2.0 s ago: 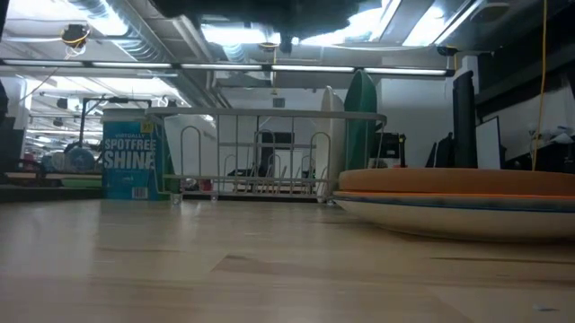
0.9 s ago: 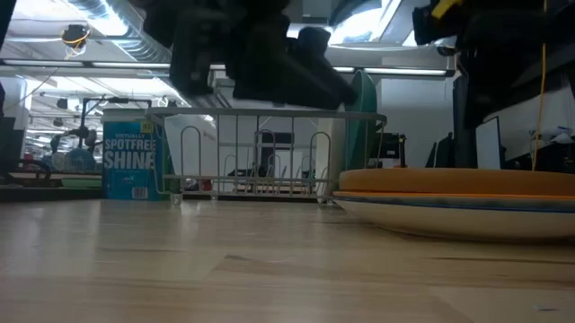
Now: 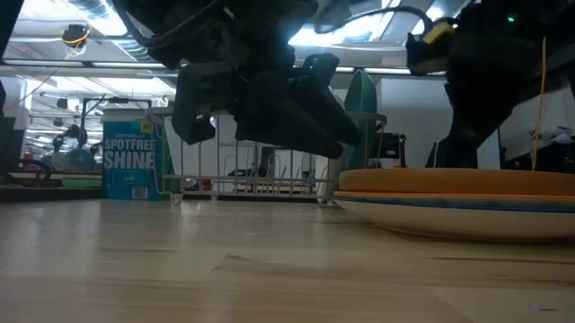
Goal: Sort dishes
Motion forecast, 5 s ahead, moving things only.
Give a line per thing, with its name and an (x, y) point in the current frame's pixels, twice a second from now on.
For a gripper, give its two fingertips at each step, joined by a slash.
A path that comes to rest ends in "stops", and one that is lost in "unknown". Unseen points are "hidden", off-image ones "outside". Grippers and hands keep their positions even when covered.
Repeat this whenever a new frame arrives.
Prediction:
orange divided plate: (476, 184) (476, 184) (476, 184) (475, 179) (473, 171) (470, 164) (477, 163) stops
white plate with orange rim: (481, 209) (481, 209) (481, 209) (480, 205) (476, 198) (470, 192) (475, 191) (478, 204) stops
robot's left gripper: (354, 143)/(337, 154) (354, 143)/(336, 154) (354, 143)/(336, 154) (354, 143)/(336, 154) (352, 143)/(331, 157) (336, 157)/(312, 172) (328, 161)/(327, 162) (330, 161)/(330, 161) (330, 160)/(329, 160) (328, 161)/(327, 162) (334, 154)/(325, 161)
robot's right gripper: (450, 171)/(452, 171) (485, 176)/(488, 172) (485, 178)/(489, 174) (487, 200)/(490, 195) (477, 203)/(482, 201) (470, 203)/(475, 201) (472, 203)/(477, 201) (474, 190)/(479, 187) (480, 192)/(484, 190) stops

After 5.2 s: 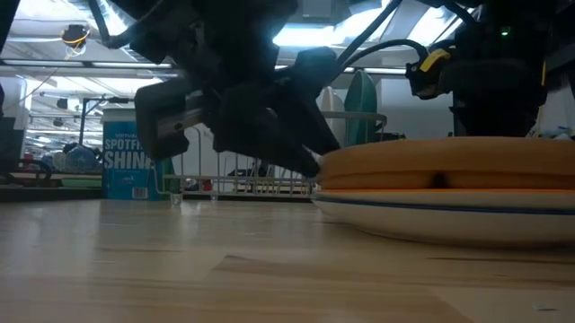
orange divided plate: (474, 165) (464, 155) (443, 93) (451, 48) (386, 4) (367, 22) (312, 42) (268, 69) (263, 98) (264, 116) (263, 133)
robot's left gripper: (333, 160)/(313, 172) (328, 161)/(305, 177) (305, 162)/(301, 164) (355, 84)/(354, 85) outside outside outside (283, 29)/(283, 29) (270, 55)/(270, 55) (273, 69)/(273, 69) (278, 87)/(278, 87)
robot's right gripper: (478, 193)/(483, 192) (468, 191)/(473, 192) (464, 190)/(469, 191) (445, 122)/(449, 122) (416, 26)/(420, 27) outside outside outside (453, 4)/(459, 5) (453, 11)/(459, 13) (452, 10)/(458, 12)

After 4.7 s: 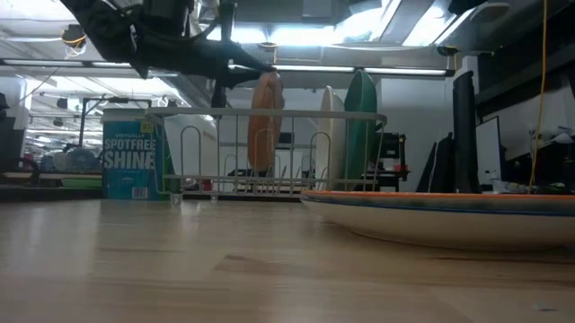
orange divided plate: (265, 122) (262, 139) (256, 144) (250, 147) (244, 151) (244, 152) (244, 152) (244, 153) (244, 156) stops
wire dish rack: (266, 154) (266, 154) (259, 155) (252, 155) (246, 155) stops
green plate: (360, 131) (360, 131) (354, 131) (347, 132) (341, 132) stops
plain white plate: (330, 142) (330, 142) (325, 141) (319, 141) (314, 141) stops
robot's left gripper: (276, 74)/(276, 74) (274, 96)/(274, 93) (265, 107)/(268, 99) (262, 109)/(267, 97) (259, 110)/(265, 100) (259, 111)/(265, 104) (257, 113)/(265, 106) (255, 113)/(266, 109) (244, 120)/(258, 114) (245, 123)/(259, 115) (242, 109)/(256, 100)
robot's right gripper: (453, 11)/(459, 12) (453, 12)/(459, 14) (454, 13)/(460, 15) (456, 16)/(461, 18) (458, 18)/(463, 20) (460, 20)/(465, 23) stops

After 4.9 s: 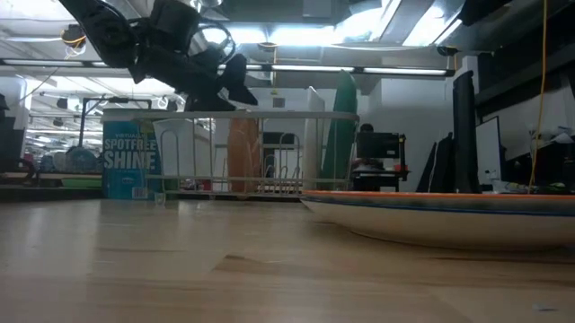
white plate with orange rim: (471, 211) (471, 211) (471, 211) (471, 211) (465, 211) (455, 212) (427, 215) (414, 217) (406, 204) (399, 186) (391, 174)
blue-rimmed striped plate: (471, 223) (471, 223) (471, 223) (471, 223) (465, 225) (455, 228) (427, 235) (414, 238) (406, 238) (397, 237) (389, 235)
robot's left gripper: (243, 113)/(257, 104) (242, 105)/(256, 95) (276, 21)/outside outside (273, 76)/(245, 73) (273, 101)/(244, 101) (248, 135)/(207, 149) (224, 151)/(171, 180) (254, 171)/(201, 211) (245, 175)/(187, 216) (243, 173)/(189, 216)
robot's right gripper: (464, 21)/(468, 25) (463, 25)/(468, 29) (465, 27)/(469, 32) (485, 126)/(489, 127) (505, 201)/(510, 197) (486, 210)/(491, 208) (440, 203)/(448, 205) (420, 197)/(429, 201) (404, 221)/(414, 225) (395, 219)/(405, 223) (396, 238)/(407, 240)

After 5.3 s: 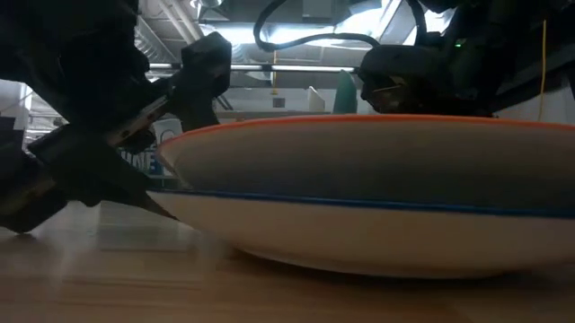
white plate with orange rim: (386, 172) (376, 182) (373, 183) stops
blue-rimmed striped plate: (384, 234) (372, 241) (370, 242) stops
robot's left gripper: (240, 178)/(195, 221) (207, 183)/(162, 225) (182, 170)/(129, 213) (184, 117)/(124, 162) (199, 114)/(141, 157) (196, 119)/(133, 162) (208, 127)/(148, 167) (206, 131)/(145, 171) (202, 134)/(138, 176) (207, 163)/(145, 206) (189, 157)/(120, 204)

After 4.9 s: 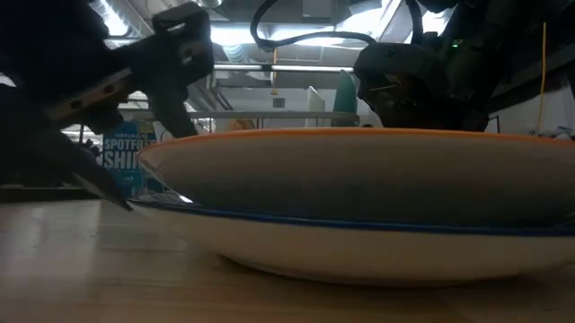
white plate with orange rim: (369, 181) (369, 182) (368, 182) (371, 168) (373, 154) (376, 140) (368, 109) (361, 78) (330, 58) (293, 41) (255, 23)
blue-rimmed striped plate: (367, 243) (367, 243) (367, 243) (368, 241) (368, 240) (368, 238) (372, 233) (376, 228) stops
robot's left gripper: (196, 158)/(130, 204) (201, 130)/(132, 175) (220, 143)/(162, 184) (230, 170)/(174, 214) (192, 193)/(177, 206) (182, 179)/(180, 181) (212, 130)/(212, 131) (243, 50)/(243, 50) outside outside outside
robot's right gripper: (389, 236)/(400, 239) (389, 236)/(400, 239) (389, 236)/(400, 239) (385, 234)/(396, 237) (384, 233)/(394, 236) (363, 195)/(373, 198) (349, 150)/(358, 154) (395, 73)/(399, 75) outside outside outside

